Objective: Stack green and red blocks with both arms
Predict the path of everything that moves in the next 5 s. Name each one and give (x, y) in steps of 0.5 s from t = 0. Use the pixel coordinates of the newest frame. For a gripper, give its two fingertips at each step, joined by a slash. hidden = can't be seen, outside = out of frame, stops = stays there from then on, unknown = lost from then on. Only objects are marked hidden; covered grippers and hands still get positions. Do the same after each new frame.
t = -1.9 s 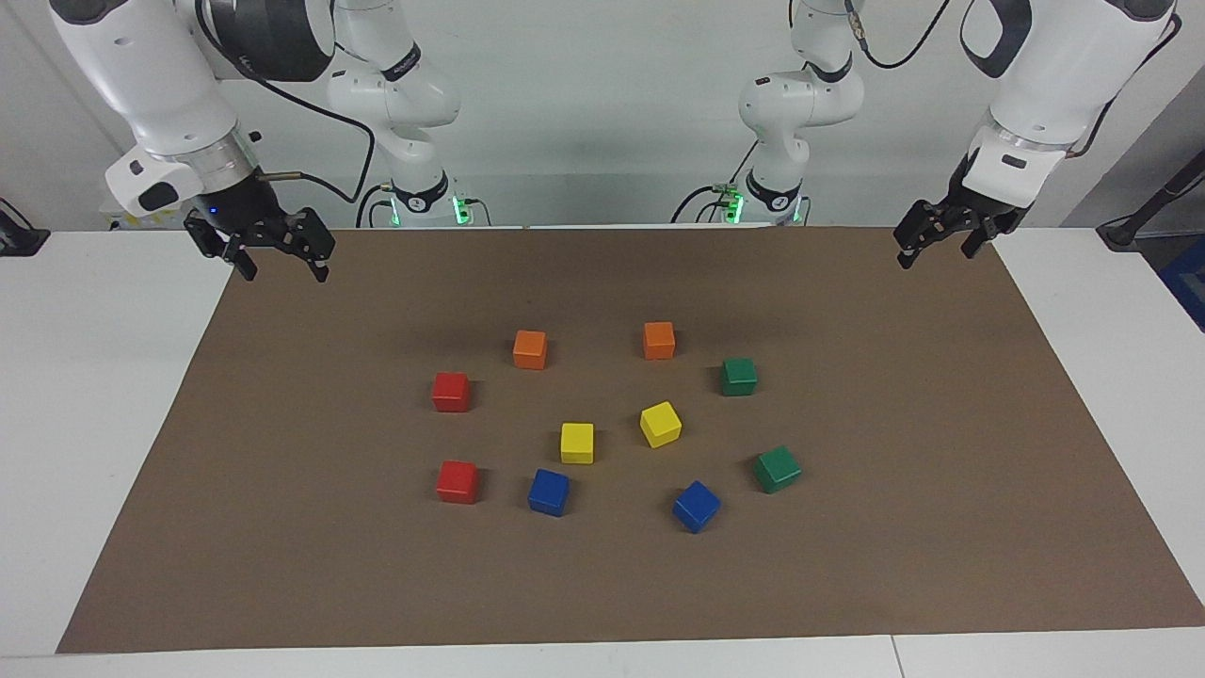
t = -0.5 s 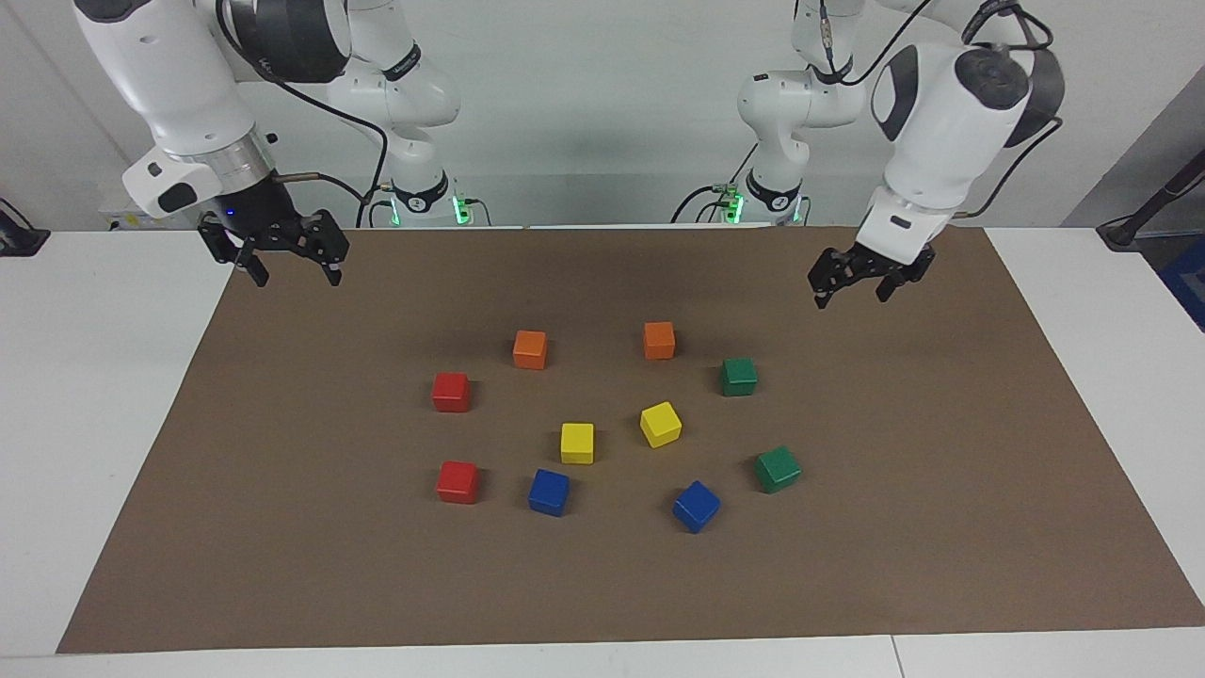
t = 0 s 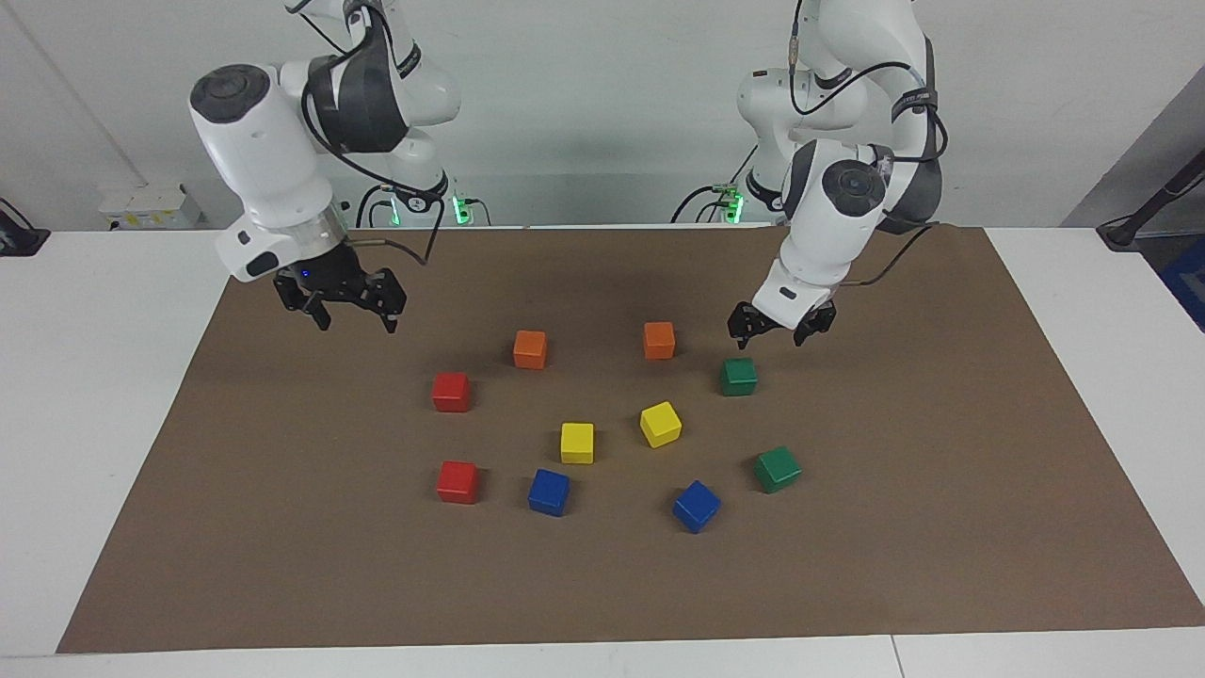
red block: (450, 392) (450, 392) (450, 392) (450, 392) (450, 392) (450, 392) (449, 392) (446, 394) (430, 392) (390, 391) (349, 403)
green block: (738, 377) (738, 377) (738, 377) (741, 378) (824, 381) (875, 390) (896, 398) stops
robot's left gripper: (744, 346)/(795, 342) (730, 376)/(779, 371) (725, 387)/(772, 380) (722, 385)/(752, 379) (807, 385)/(836, 381) (880, 394)/(910, 392) (885, 402)/(914, 400) (882, 405)/(914, 402) (887, 409)/(938, 400) (796, 446)/(843, 427) (786, 470)/(828, 446)
robot's right gripper: (328, 325)/(390, 328) (389, 377)/(443, 384) (406, 375)/(456, 384) (427, 372)/(475, 380) (429, 375)/(477, 382) (427, 378)/(475, 385) (428, 385)/(475, 391) (430, 392)/(462, 397) (432, 392)/(459, 397) (364, 391)/(395, 390) (337, 403)/(368, 403)

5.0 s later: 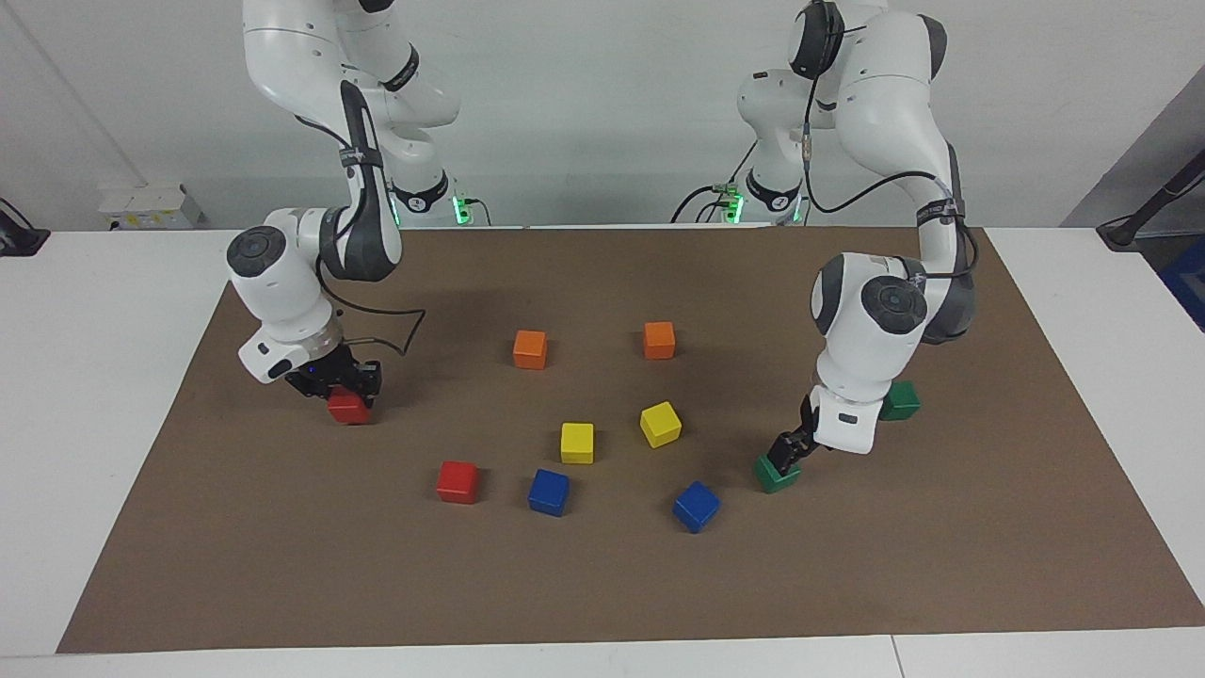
red block: (458, 482) (458, 482) (458, 482) (458, 482) (458, 482) (458, 482) (458, 482) (458, 482) (456, 482) (447, 479) (379, 442)
green block: (778, 469) (778, 469) (778, 469) (783, 466) (864, 424) (907, 395) (913, 385) stops
robot's left gripper: (785, 471)/(827, 447) (772, 480)/(815, 457) (768, 484)/(810, 461) (775, 480)/(799, 466) (845, 442)/(873, 431) (903, 397)/(935, 394) (897, 390)/(927, 389) (902, 391)/(932, 390) (900, 394)/(930, 394) (895, 393)/(937, 393) (896, 385)/(948, 386)
robot's right gripper: (337, 405)/(368, 404) (336, 417)/(366, 417) (324, 409)/(376, 410) (353, 397)/(412, 402) (391, 437)/(450, 444) (420, 471)/(478, 478) (425, 488)/(482, 495) (427, 486)/(482, 493) (435, 491)/(475, 496) (438, 489)/(470, 494) (359, 449)/(394, 451)

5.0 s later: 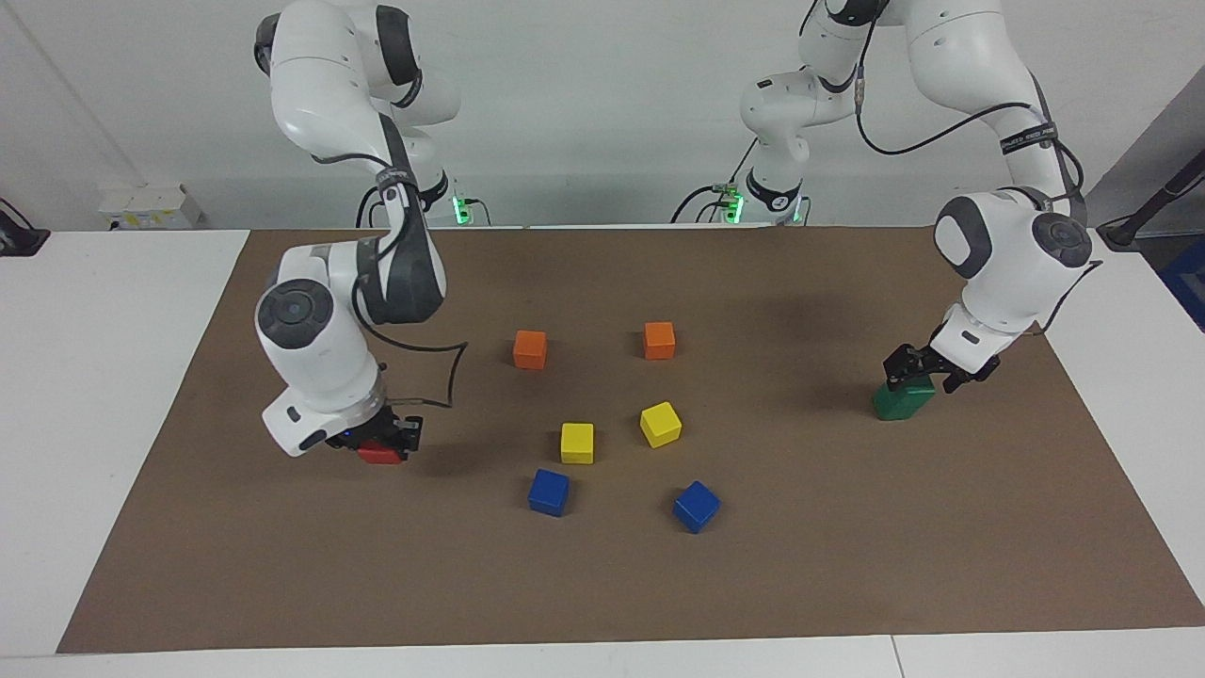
red block: (382, 444) (335, 404) stops
robot's left gripper: (895, 387)/(947, 388) (919, 291)/(977, 292) (917, 250)/(978, 252) stops
robot's right gripper: (365, 452)/(400, 454) (321, 415)/(355, 416) (327, 413)/(359, 414) (329, 411)/(361, 411) (327, 414)/(359, 415) (318, 413)/(365, 414) (299, 401)/(358, 402) (266, 335)/(331, 337) (272, 251)/(339, 252) (270, 240)/(336, 241) (258, 244)/(326, 247)

